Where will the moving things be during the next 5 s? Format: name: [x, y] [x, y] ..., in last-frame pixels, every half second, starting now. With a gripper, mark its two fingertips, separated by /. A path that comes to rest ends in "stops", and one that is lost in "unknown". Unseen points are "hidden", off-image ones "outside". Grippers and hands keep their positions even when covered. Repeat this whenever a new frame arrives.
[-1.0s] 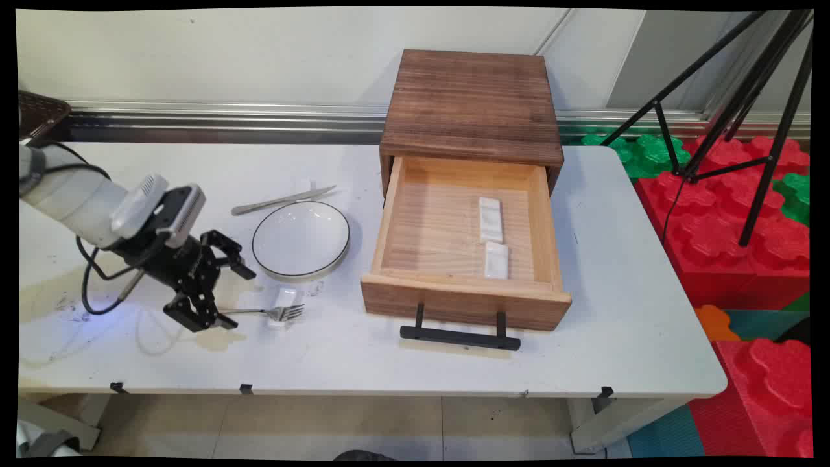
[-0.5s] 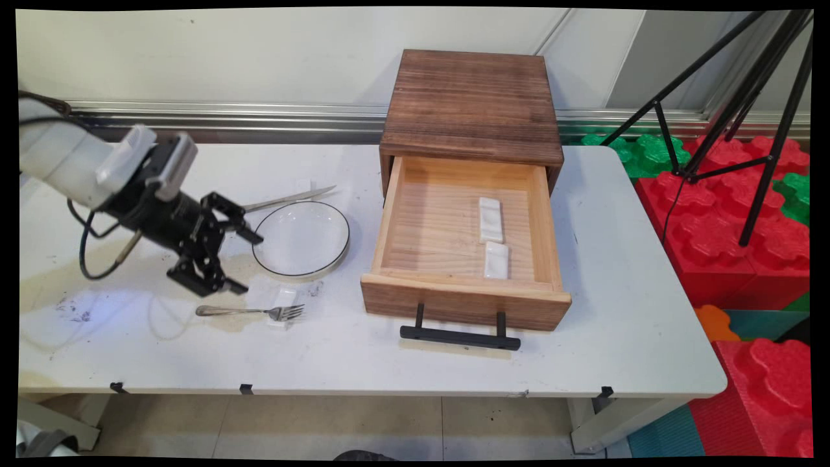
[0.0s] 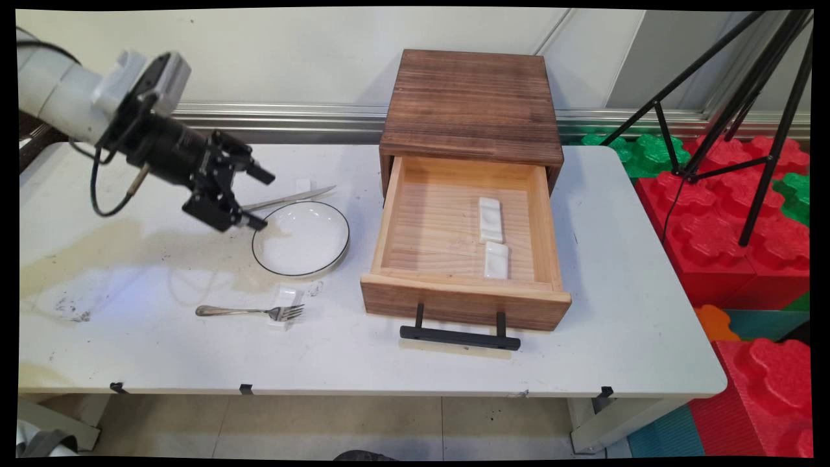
black two-finger gripper: [272, 180]/[265, 226] [265, 176]/[261, 220] [258, 172]/[257, 213] [252, 169]/[253, 208] [251, 175]/[254, 212] [251, 180]/[255, 216] [261, 179]/[265, 214] [267, 186]/[269, 211] [273, 193]/[273, 208] stops

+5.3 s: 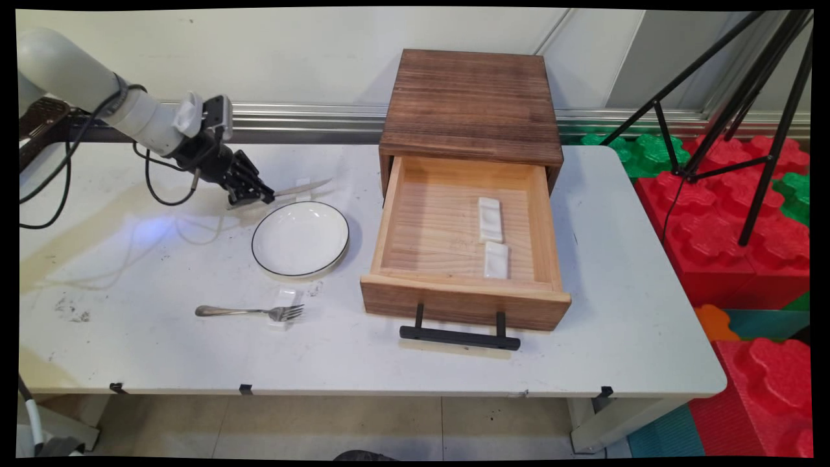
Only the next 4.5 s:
silver table knife: [281, 193] [278, 174] [286, 151] [311, 137] [367, 129] [424, 138] [464, 161] [478, 189] [477, 204] [475, 213]
black two-finger gripper: [274, 193]/[271, 201] [271, 175]/[268, 184] [279, 153]/[275, 163] [307, 137]/[304, 147] [358, 133]/[353, 143] [412, 142]/[408, 152] [451, 165]/[447, 175] [470, 190]/[466, 199] [468, 204]/[464, 213] [466, 212]/[463, 221]

